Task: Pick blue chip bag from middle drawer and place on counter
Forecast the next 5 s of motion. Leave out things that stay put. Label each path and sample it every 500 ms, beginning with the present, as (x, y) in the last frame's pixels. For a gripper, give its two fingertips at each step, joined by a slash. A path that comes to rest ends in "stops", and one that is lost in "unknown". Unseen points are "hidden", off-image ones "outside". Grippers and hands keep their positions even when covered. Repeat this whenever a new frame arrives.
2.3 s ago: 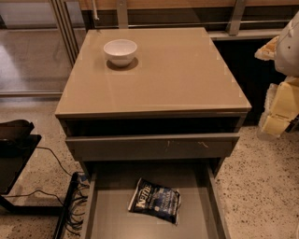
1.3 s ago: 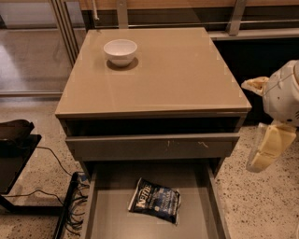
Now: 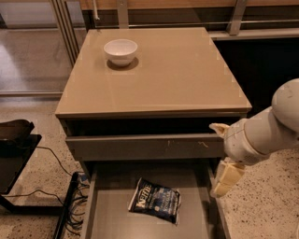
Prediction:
robot gripper: (210, 126)/(214, 195) (204, 142)/(206, 207) (199, 156)/(198, 215) (195, 158)/(194, 216) (189, 163)/(187, 217) (182, 170)/(178, 220) (175, 178)/(171, 227) (169, 185)/(166, 231) (168, 183)/(161, 227) (166, 186)/(160, 224) (164, 190)/(159, 218)

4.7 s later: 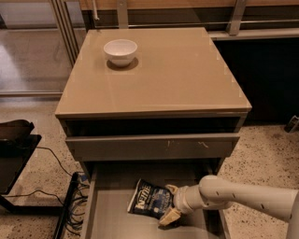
blue chip bag: (154, 202) (152, 204) (151, 205) (153, 203) (156, 199) (160, 195) (165, 188) (172, 170) (176, 159) (179, 142) (187, 111)
robot gripper: (166, 186)/(160, 223) (163, 192)/(159, 215) (162, 195)/(158, 212) (163, 195)/(159, 209) (167, 192)/(164, 205) (171, 190)/(168, 200) (176, 182)/(174, 192) (185, 164)/(183, 175) (190, 152)/(187, 163) (192, 136)/(190, 148) (201, 104)/(199, 116)

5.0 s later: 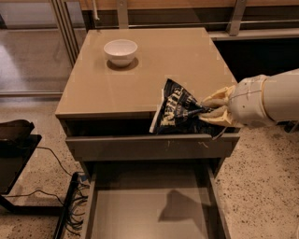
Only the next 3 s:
blue chip bag: (187, 111) (181, 101) (176, 79) (174, 74) (173, 68) (172, 65) (171, 66)
robot gripper: (201, 104)/(199, 116) (195, 94)/(191, 107) (190, 74)/(186, 86) (189, 70)/(185, 80) (188, 65)/(183, 74) (187, 63)/(182, 71) (186, 63)/(181, 71)

